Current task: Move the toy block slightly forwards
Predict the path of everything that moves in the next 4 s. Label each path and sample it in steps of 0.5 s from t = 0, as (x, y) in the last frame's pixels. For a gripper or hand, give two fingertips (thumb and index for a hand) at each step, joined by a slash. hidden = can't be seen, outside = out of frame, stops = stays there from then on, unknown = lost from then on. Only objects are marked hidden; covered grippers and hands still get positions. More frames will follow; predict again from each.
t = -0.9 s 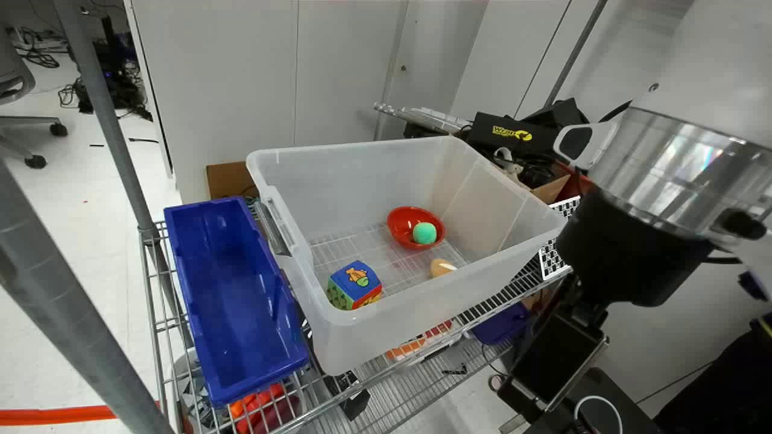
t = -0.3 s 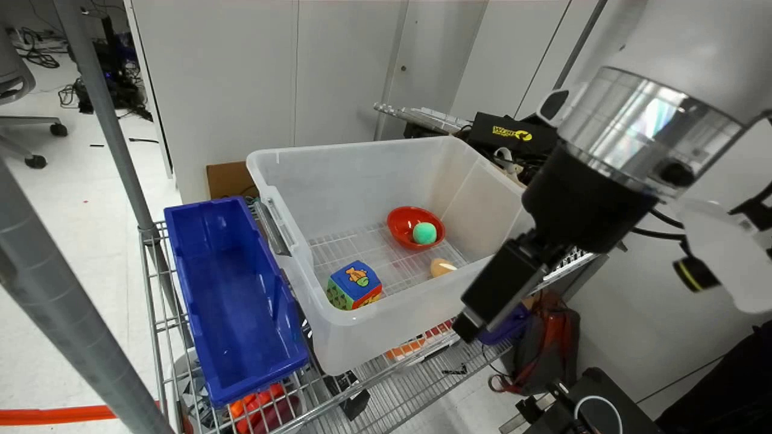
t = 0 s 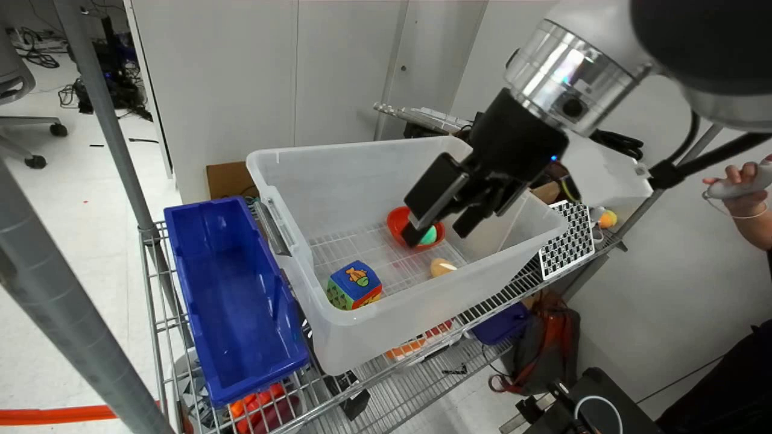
multicolored soft toy block: (355, 288) (355, 288) (355, 288) (355, 288) (346, 285) (341, 277) (341, 252) (338, 240) (332, 250)
human hand: (761, 164)/(704, 181) (689, 241)/(641, 269) (703, 276)/(655, 309) (707, 282)/(660, 311) (712, 265)/(668, 298) (731, 220)/(694, 233) (676, 247)/(640, 259) (636, 269)/(600, 281) outside
gripper: (457, 229)/(411, 237) (421, 222)/(377, 221) (390, 258)/(351, 262) (373, 272)/(340, 276) (363, 267)/(353, 268) (354, 256)/(353, 256) (358, 216)/(356, 216) (353, 217)/(352, 217) (346, 230)/(342, 230)

